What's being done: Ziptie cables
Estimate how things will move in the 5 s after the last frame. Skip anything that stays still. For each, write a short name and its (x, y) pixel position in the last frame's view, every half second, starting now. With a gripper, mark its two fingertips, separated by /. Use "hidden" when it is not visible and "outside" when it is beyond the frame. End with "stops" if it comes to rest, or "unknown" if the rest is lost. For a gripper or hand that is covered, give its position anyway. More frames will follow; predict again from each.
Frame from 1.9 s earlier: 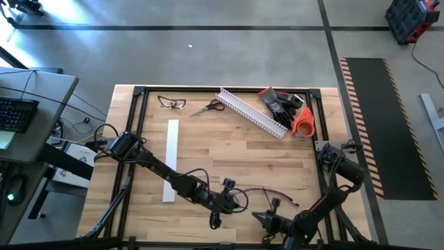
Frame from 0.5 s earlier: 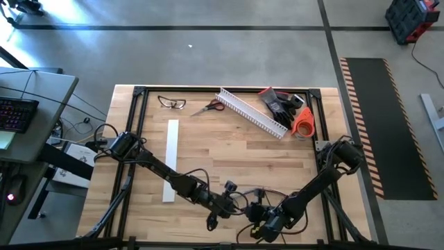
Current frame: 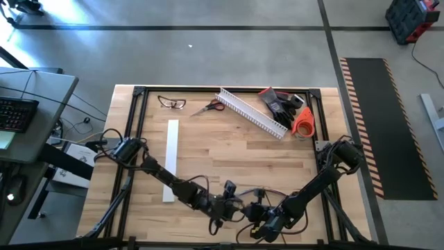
robot's left gripper: (243, 202)/(240, 209) (242, 206)/(241, 209) (241, 211)/(241, 211) (245, 202)/(245, 202) (247, 199)/(247, 199) stops
robot's right gripper: (240, 210)/(240, 210) (240, 211)/(240, 211) (250, 208)/(251, 206) (254, 215)/(255, 205) (248, 205)/(249, 199) (247, 203)/(248, 199) (247, 203)/(248, 199) (247, 203)/(248, 199) (247, 201)/(247, 201) (254, 207)/(254, 207) (257, 210)/(257, 210)

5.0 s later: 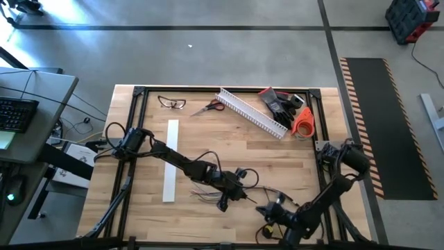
black zip tie: (275, 215) (275, 215) (275, 215) (275, 215) (282, 210) (283, 208) (283, 208) (283, 208) (283, 208) stops
black zip tie: (246, 198) (246, 198) (246, 198) (247, 200) (263, 208) (268, 209) (268, 209) (268, 209) (268, 209) (263, 210) (260, 210)
robot's right gripper: (257, 210)/(257, 210) (248, 203)/(250, 197) (247, 199)/(248, 197) (249, 202)/(249, 202) (279, 219)/(279, 219) (302, 224)/(302, 224) (252, 207)/(255, 200) (247, 200)/(248, 194) (247, 198)/(248, 195) (248, 198)/(248, 198) (267, 217)/(267, 217)

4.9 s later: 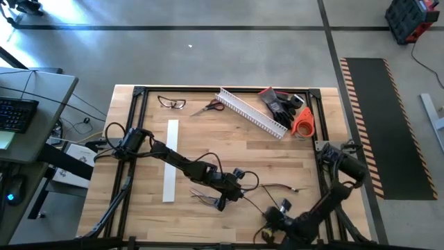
white slotted cable duct: (251, 113) (251, 113) (251, 113) (251, 113) (251, 113) (251, 113) (251, 113) (251, 113) (251, 113) (254, 112) (248, 129)
robot's left gripper: (243, 196)/(243, 196) (243, 195)/(243, 195) (244, 196)/(244, 196) (245, 196)/(245, 196) (242, 195)/(242, 195) (241, 194)/(241, 194) (238, 173)/(236, 181) (243, 112)/(242, 119) (244, 108)/(242, 114) (243, 111)/(243, 113) (242, 130)/(242, 130)
robot's right gripper: (264, 216)/(264, 216) (273, 215)/(275, 209) (245, 205)/(248, 196) (244, 200)/(245, 197) (250, 202)/(250, 202) (266, 209)/(266, 209) (270, 208)/(273, 197) (270, 187)/(274, 178) (266, 182)/(269, 173) (262, 188)/(265, 179) (270, 197)/(273, 186)

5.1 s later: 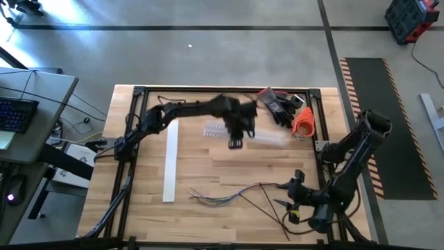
bundle of coloured wires: (239, 193) (239, 193) (239, 193) (239, 193) (240, 193) (242, 193) (245, 192) (248, 185) (230, 164) (233, 164) (236, 165)
black zip tie: (275, 212) (275, 212) (275, 212) (275, 212) (273, 211) (270, 207) (267, 202) (263, 191) (243, 187) (249, 190) (253, 191)
black zip tie: (263, 211) (263, 211) (263, 211) (263, 211) (260, 212) (255, 218) (250, 221) (249, 212) (228, 190) (227, 189) (225, 167)
white slotted cable duct: (246, 134) (243, 147) (240, 159) (241, 162) stops
robot's left gripper: (239, 139)/(239, 139) (232, 161)/(232, 161) (232, 165)/(232, 167) (231, 161)/(230, 169) (228, 185)/(229, 194) (231, 193)/(233, 204) (236, 196)/(238, 207) (230, 200)/(230, 201) (200, 168)/(200, 168) (203, 166)/(203, 166) (206, 163)/(207, 168)
robot's right gripper: (273, 199)/(275, 188) (278, 197)/(280, 187) (283, 190)/(287, 180) (288, 191)/(291, 183) (286, 193)/(286, 192) (283, 183)/(283, 183) (282, 181)/(282, 181) (291, 176)/(291, 176) (278, 160)/(278, 160) (282, 158)/(282, 158) (281, 158)/(281, 158)

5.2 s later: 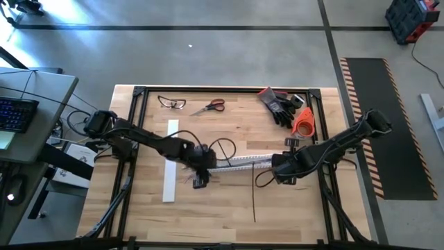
black zip tie: (253, 192) (261, 187) (266, 183) (263, 184) (258, 184) stops
flat white duct cover: (171, 160) (171, 160) (171, 160) (176, 158) (194, 150) (200, 149) (200, 149) (203, 147) (208, 146) (215, 145) (214, 146)
robot's left gripper: (211, 168)/(211, 174) (207, 168)/(208, 174) (167, 150)/(173, 153) (172, 146)/(180, 149) (204, 138)/(207, 146) (216, 133)/(218, 142) (200, 146)/(204, 154) (199, 151)/(202, 159) (197, 153)/(201, 161) stops
robot's right gripper: (283, 160)/(283, 160) (286, 162)/(288, 153) (263, 176)/(263, 163) (263, 179)/(264, 167) (257, 183)/(256, 171) (237, 153)/(236, 141) (216, 148)/(211, 138) (214, 146)/(210, 134) (228, 149)/(227, 140) (233, 150)/(233, 141) (232, 152)/(231, 143)

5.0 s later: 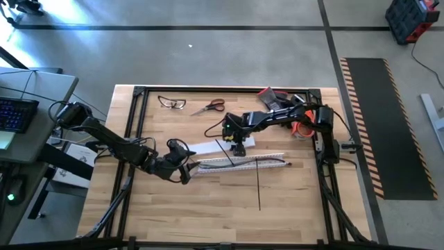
black zip tie: (225, 153) (221, 154) (215, 155) (223, 155) (220, 151) (221, 152) (221, 152) (221, 152) (221, 152) (221, 152) (212, 166)
flat white duct cover: (214, 146) (212, 149) (211, 150) (213, 137) (219, 136) (219, 136) (219, 137) (222, 139) (227, 138) (233, 137) (240, 145)
robot's left gripper: (197, 154)/(200, 162) (197, 155)/(200, 163) (197, 155)/(200, 163) (197, 155)/(200, 163) (197, 155)/(200, 163) (197, 155)/(200, 163) (197, 156)/(200, 164) (198, 153)/(201, 161) (199, 148)/(199, 148) (184, 134)/(184, 134) (189, 144)/(189, 144)
robot's right gripper: (232, 152)/(231, 143) (225, 155)/(221, 143) (213, 155)/(210, 142) (219, 142)/(220, 132) (219, 140)/(219, 129) (213, 146)/(210, 133) (217, 147)/(215, 135) (220, 145)/(221, 138) (224, 143)/(225, 135) (227, 140)/(227, 130) (232, 157)/(232, 157)

